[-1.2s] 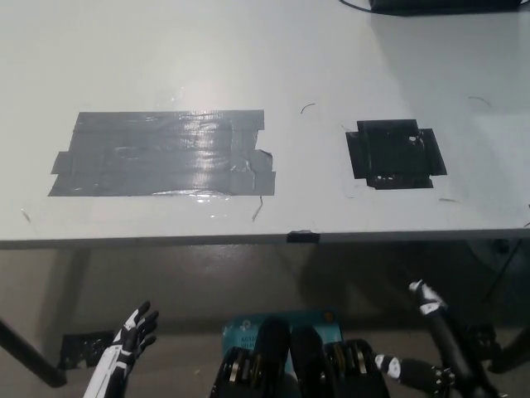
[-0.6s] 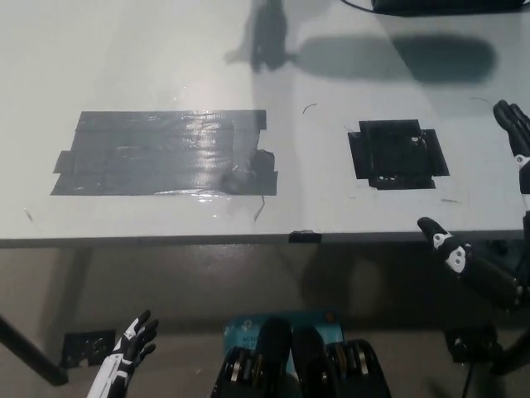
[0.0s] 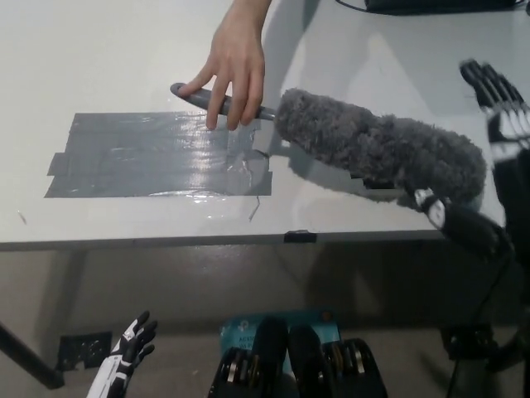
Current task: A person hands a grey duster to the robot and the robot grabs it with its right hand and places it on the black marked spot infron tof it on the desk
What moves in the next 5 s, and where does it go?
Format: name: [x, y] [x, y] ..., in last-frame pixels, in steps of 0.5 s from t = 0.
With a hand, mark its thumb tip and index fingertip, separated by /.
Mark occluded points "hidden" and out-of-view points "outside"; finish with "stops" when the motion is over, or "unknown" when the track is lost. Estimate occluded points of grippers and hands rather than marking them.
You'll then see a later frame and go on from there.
grey fluffy duster: [346, 139] [346, 123] [337, 117] [340, 110] [354, 60] [391, 37] [398, 112] [399, 147] [401, 163] stops
left robot hand: [147, 313]/[156, 323] [148, 306]/[156, 316] [149, 306]/[157, 316] [149, 307]/[157, 317] [150, 306]/[158, 317] [151, 302]/[158, 312] stops
right robot hand: [407, 187]/[463, 66] [361, 175]/[366, 72] [359, 172]/[345, 90] [370, 156]/[359, 90] [390, 108]/[378, 36] [433, 76]/[416, 8] [435, 135]/[408, 73] [419, 159]/[395, 100] [405, 151]/[391, 95] [411, 106]/[409, 43] [418, 170]/[422, 79]
human hand: [180, 92]/[211, 128] [176, 82]/[203, 117] [173, 65]/[197, 101] [172, 56]/[196, 92] outside outside outside outside outside outside outside

